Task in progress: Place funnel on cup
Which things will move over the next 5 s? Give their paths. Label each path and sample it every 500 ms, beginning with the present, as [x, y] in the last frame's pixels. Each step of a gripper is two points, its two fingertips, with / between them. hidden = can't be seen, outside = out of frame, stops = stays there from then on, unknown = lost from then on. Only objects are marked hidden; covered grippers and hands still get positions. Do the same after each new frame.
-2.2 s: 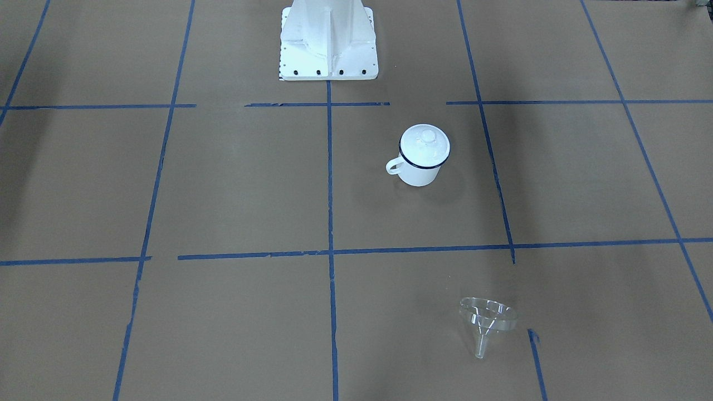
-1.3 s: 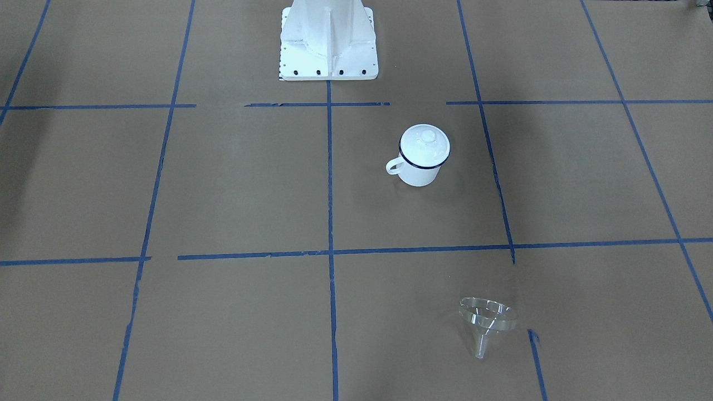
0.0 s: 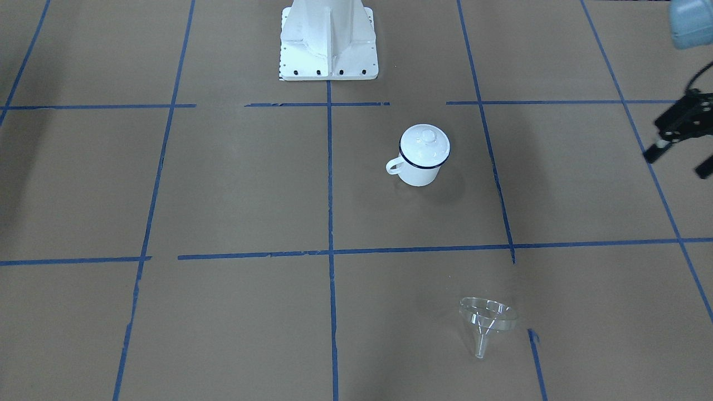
white round lid: [424, 144] [424, 144] [424, 144] [424, 144] [424, 144] [424, 144] [424, 144] [424, 144] [424, 144] [426, 142] [436, 131]
robot's left gripper: [599, 168]/[557, 158] [492, 157]/[451, 160] [451, 145]/[412, 153] [447, 142]/[409, 150] [445, 140]/[407, 147] [446, 138]/[408, 145] [449, 138]/[411, 145] [447, 136]/[409, 143] [443, 134]/[407, 140] [433, 131]/[418, 134] [436, 126]/[422, 128]

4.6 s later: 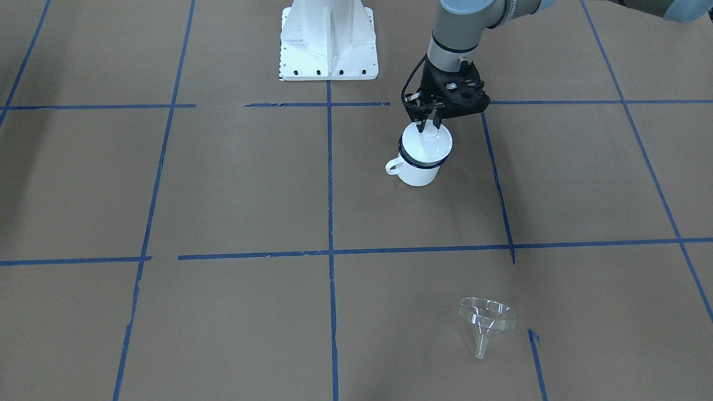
white round lid: [427, 141] [439, 128] [450, 115] [459, 129] [468, 143] stops
robot's left gripper: [434, 129]/[420, 132] [438, 122]/[424, 124] [477, 90]/[463, 91] [479, 117]/[466, 118] [477, 135]/[465, 136] [480, 135]/[462, 137] [495, 137]/[460, 139] [516, 168]/[486, 177] [501, 244]/[495, 264] [493, 291]/[501, 316] [493, 306]/[502, 331]

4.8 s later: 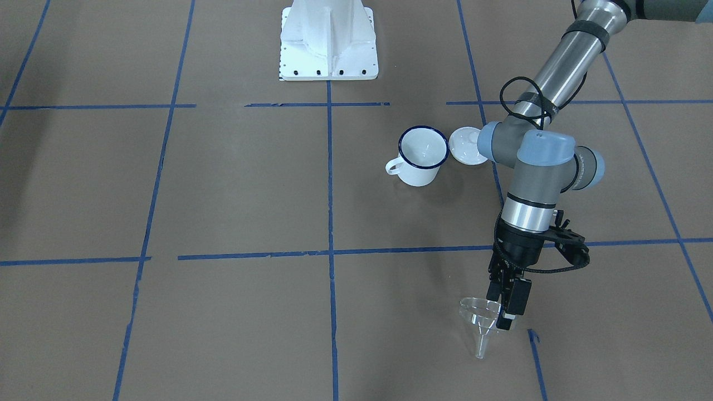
clear funnel: [486, 321] [490, 321] [495, 322] [500, 323] [499, 286] [485, 181] [467, 142] [447, 132] [434, 130] [429, 138] [425, 145]
robot's left gripper: [492, 302]/[501, 328] [493, 310]/[501, 334] [495, 327]/[498, 335] [518, 344]/[519, 345] [505, 315]/[505, 317] [480, 193]/[479, 194] [448, 128]/[446, 129] [419, 118]/[418, 118] [413, 141]/[412, 142] [411, 157]/[409, 158] [410, 157]/[407, 159]

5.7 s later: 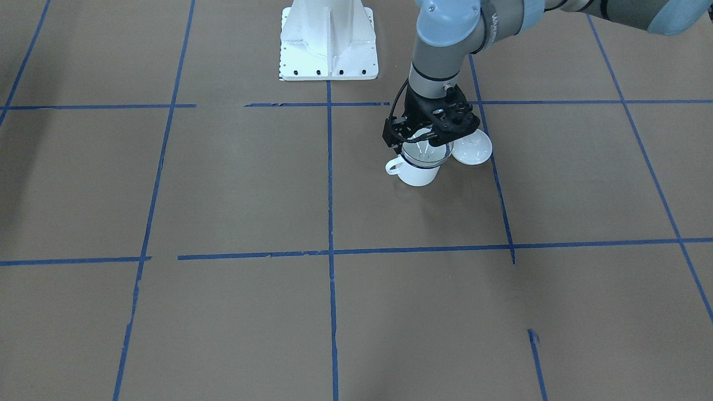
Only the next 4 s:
robot's left gripper: [432, 141]/[399, 153] [533, 147]/[488, 149] [684, 150]/[635, 147] outside outside outside stops

